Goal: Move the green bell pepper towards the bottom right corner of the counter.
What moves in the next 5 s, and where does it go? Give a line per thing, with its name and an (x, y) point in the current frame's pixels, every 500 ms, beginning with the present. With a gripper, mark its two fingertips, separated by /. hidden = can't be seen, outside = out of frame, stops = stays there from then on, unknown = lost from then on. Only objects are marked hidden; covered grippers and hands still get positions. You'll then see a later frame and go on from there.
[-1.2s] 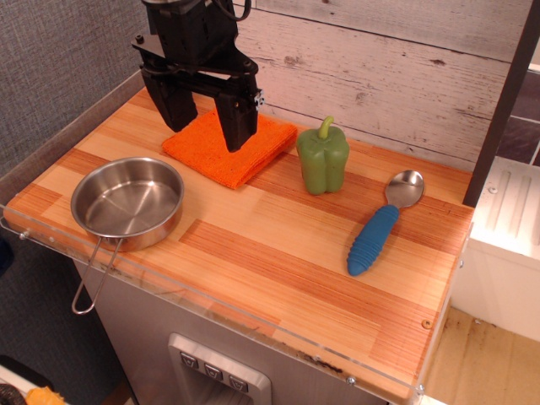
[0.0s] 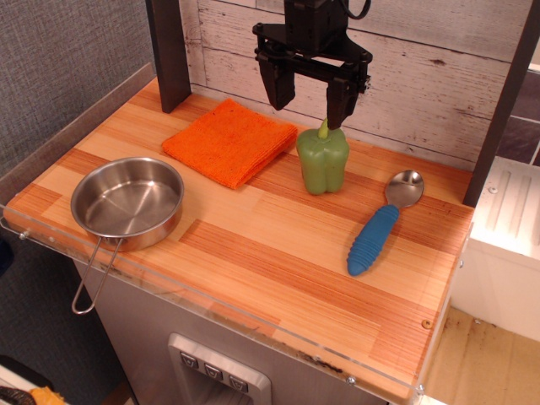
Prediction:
green bell pepper: (323, 158) (323, 158) (322, 158) (323, 153) (343, 164) (328, 231) (320, 261) (313, 282) (306, 295) stops
black robot gripper: (281, 106)/(334, 127) (296, 120)/(333, 134) (308, 132)/(325, 138) (310, 128)/(321, 131) (328, 137)/(340, 141) (312, 202)/(326, 210) (303, 233)/(317, 241) (297, 255)/(311, 263) (288, 267)/(307, 280) (282, 249)/(317, 278) (256, 156)/(316, 194)

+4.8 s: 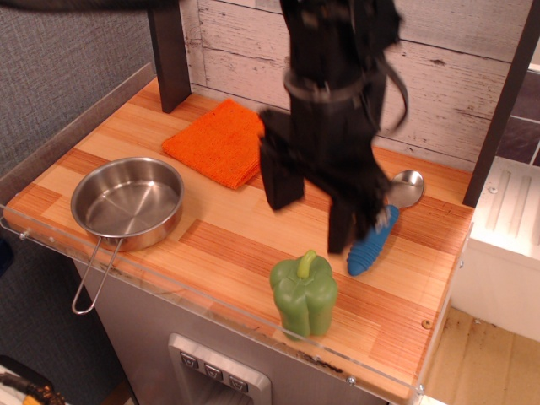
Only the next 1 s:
black robot gripper: (280, 206)/(337, 251) (236, 144)/(296, 176) (215, 131)/(274, 158)

